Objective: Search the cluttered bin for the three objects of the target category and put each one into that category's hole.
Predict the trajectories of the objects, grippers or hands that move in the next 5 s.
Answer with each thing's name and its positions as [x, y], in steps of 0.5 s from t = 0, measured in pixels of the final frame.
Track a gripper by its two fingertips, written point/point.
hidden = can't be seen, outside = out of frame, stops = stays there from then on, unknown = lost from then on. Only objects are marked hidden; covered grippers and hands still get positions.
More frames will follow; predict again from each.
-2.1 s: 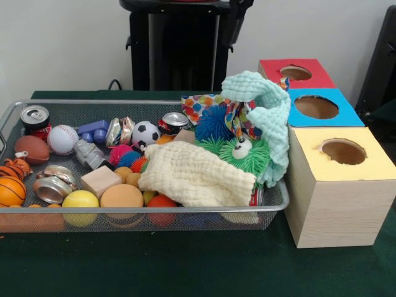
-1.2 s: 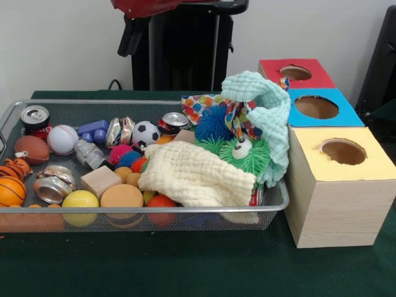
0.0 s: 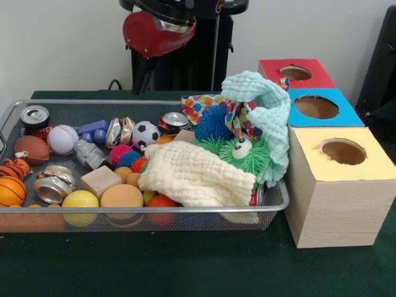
robot gripper: [136, 94]/[143, 92] [138, 102]/[145, 99] [141, 106]/[148, 103] [140, 103]/[147, 101] [136, 95]/[142, 92] [132, 94]/[139, 92] [127, 91]/[134, 87] [119, 81]/[127, 77] [116, 77]/[124, 74] [123, 82]/[131, 80] [127, 76]/[135, 73]

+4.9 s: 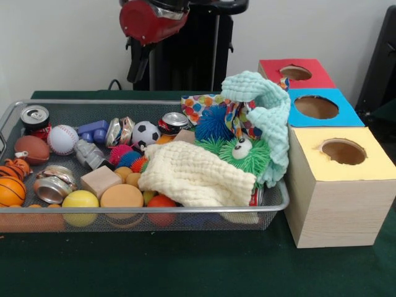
robot gripper: [131, 82]/[139, 79] [109, 51]/[118, 49] [77, 13]/[87, 11] outside outside outside [122, 23]/[131, 21] [125, 64]/[134, 63] [117, 78]/[126, 77] [96, 87]/[104, 86] [78, 105]/[87, 105]

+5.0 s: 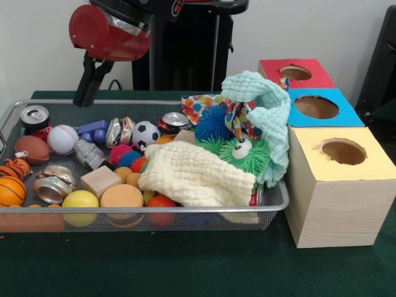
robot gripper: [78, 105]/[87, 105] [80, 110]/[89, 110] [87, 115]/[96, 115] [71, 115]/[81, 115] [64, 116]/[74, 116] [61, 115]/[71, 116] [44, 117]/[55, 118] [37, 117]/[47, 118] [66, 120]/[75, 120] [72, 124]/[81, 123] [76, 124]/[85, 123]

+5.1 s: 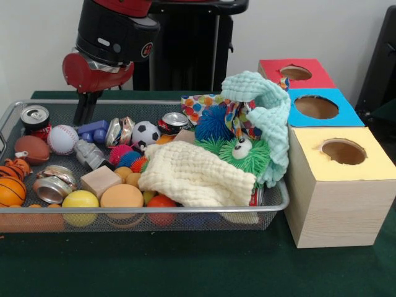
robot gripper: [77, 124]/[85, 123] [76, 124]/[85, 123] [75, 126]/[84, 125] [73, 126]/[81, 125] [71, 127]/[79, 125] [70, 124]/[78, 123] [70, 123]/[78, 122] [72, 113]/[81, 113] [62, 106]/[72, 106] [37, 96]/[48, 96] [15, 80]/[27, 81]

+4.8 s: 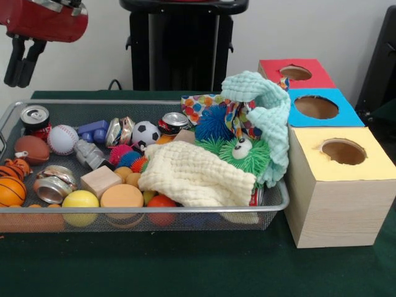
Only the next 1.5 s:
robot gripper: [11, 85]/[23, 86] [21, 72]/[34, 72] [27, 45]/[40, 45] outside

